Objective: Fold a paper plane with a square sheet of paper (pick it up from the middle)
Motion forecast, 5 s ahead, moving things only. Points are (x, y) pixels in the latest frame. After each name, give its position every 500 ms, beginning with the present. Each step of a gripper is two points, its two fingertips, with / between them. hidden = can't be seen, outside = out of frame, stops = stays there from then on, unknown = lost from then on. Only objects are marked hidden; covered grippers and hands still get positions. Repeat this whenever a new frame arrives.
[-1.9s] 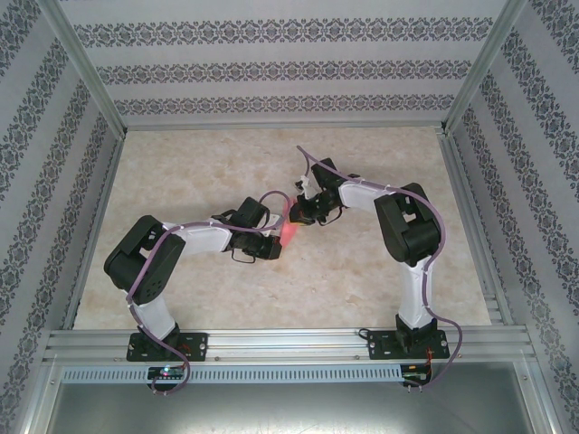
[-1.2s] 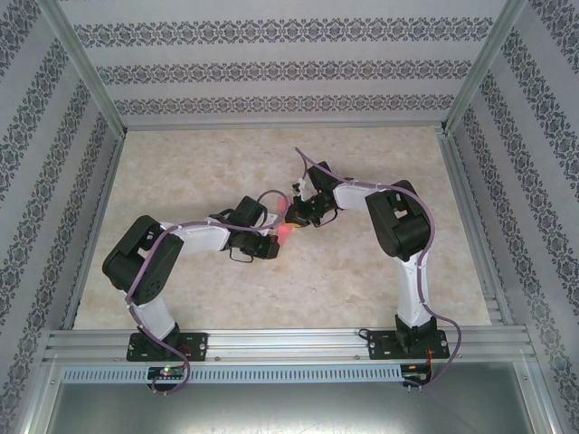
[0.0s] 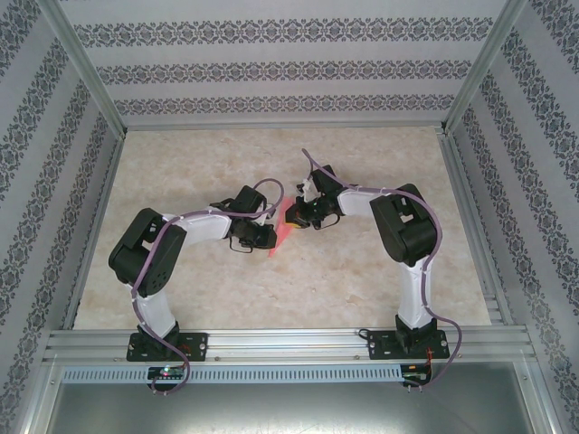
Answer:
robot's left gripper: (271, 244)/(274, 245) (271, 245)/(273, 245) (270, 245)/(273, 245) (271, 245)/(272, 245) (271, 245)/(273, 246) (270, 245)/(273, 246) (270, 231)/(276, 232) (275, 221)/(281, 222) (271, 220)/(277, 221) stops
robot's right gripper: (285, 222)/(285, 222) (287, 218)/(289, 219) (288, 214)/(288, 214) (284, 214)/(284, 214) (280, 212)/(280, 212) (281, 214)/(281, 214) (283, 212)/(283, 212) (282, 212)/(282, 212) (281, 212)/(282, 212) (290, 199)/(291, 199) (280, 203)/(280, 203)

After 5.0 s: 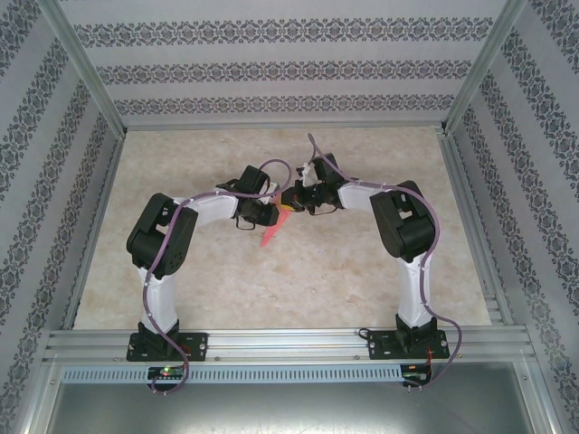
pink folded paper plane: (277, 215) (277, 216) (277, 219) (281, 224) (289, 234) (294, 238) (293, 239) (298, 234) stops
robot's left gripper: (269, 219)/(274, 220) (270, 219)/(274, 220) (270, 221)/(275, 222) (271, 236)/(276, 237) (276, 248)/(279, 249) (275, 249)/(278, 250) (275, 249)/(278, 251) (275, 250)/(278, 252) (275, 250)/(279, 251) (275, 250)/(279, 251) (275, 257)/(278, 258)
robot's right gripper: (279, 203)/(280, 203) (277, 205)/(277, 205) (275, 201)/(275, 201) (277, 204)/(277, 204) (291, 215)/(291, 215) (298, 222)/(298, 222) (294, 225)/(294, 225) (305, 216)/(306, 216) (311, 205)/(311, 205) (289, 233)/(289, 233) (293, 234)/(293, 234)

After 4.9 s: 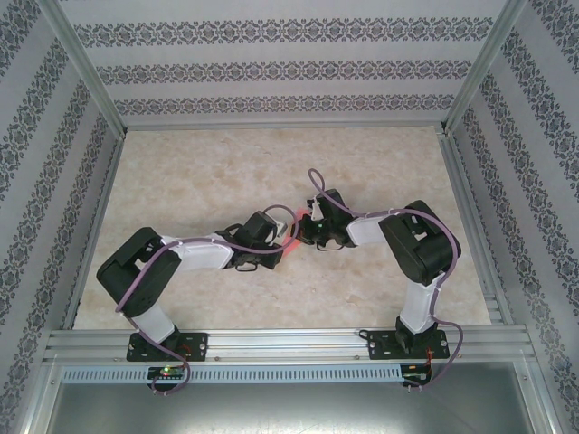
pink folded paper plane: (298, 233) (298, 233) (299, 233) (301, 232) (303, 232) (298, 232) (293, 231) (289, 231) (286, 231) stops
robot's left gripper: (275, 256)/(278, 257) (276, 263)/(279, 265) (269, 282)/(274, 284) (281, 256)/(294, 264) (284, 247)/(294, 253) (279, 249)/(281, 250) (280, 246)/(281, 246) (276, 250)/(277, 250) (274, 252)/(275, 252) (275, 248)/(275, 248) (276, 246)/(276, 245)
robot's right gripper: (292, 235)/(292, 235) (294, 234)/(294, 234) (299, 231)/(300, 231) (320, 220)/(328, 226) (324, 228)/(332, 234) (308, 239)/(317, 245) (293, 236)/(303, 242) (286, 241)/(297, 247) (281, 240)/(289, 245) (283, 246)/(288, 249) (281, 245)/(284, 246)

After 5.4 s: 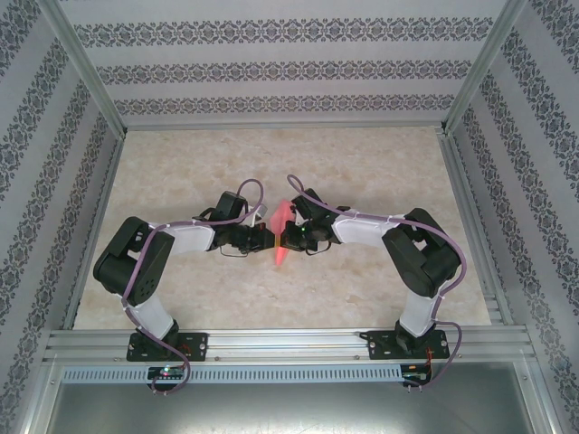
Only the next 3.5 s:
pink folded paper plane: (282, 230) (283, 229) (284, 227) (288, 226) (293, 226) (292, 241) (288, 241) (283, 241)
robot's left gripper: (276, 245)/(277, 244) (277, 244)/(278, 244) (277, 245)/(279, 243) (275, 245)/(279, 242) (261, 247)/(272, 243) (250, 243)/(264, 239) (241, 233)/(259, 231) (175, 213)/(207, 211)
robot's right gripper: (283, 246)/(283, 246) (283, 245)/(283, 245) (284, 244)/(284, 244) (288, 243)/(288, 243) (296, 236)/(296, 236) (298, 256)/(302, 255) (294, 247)/(308, 245) (346, 213)/(376, 210)

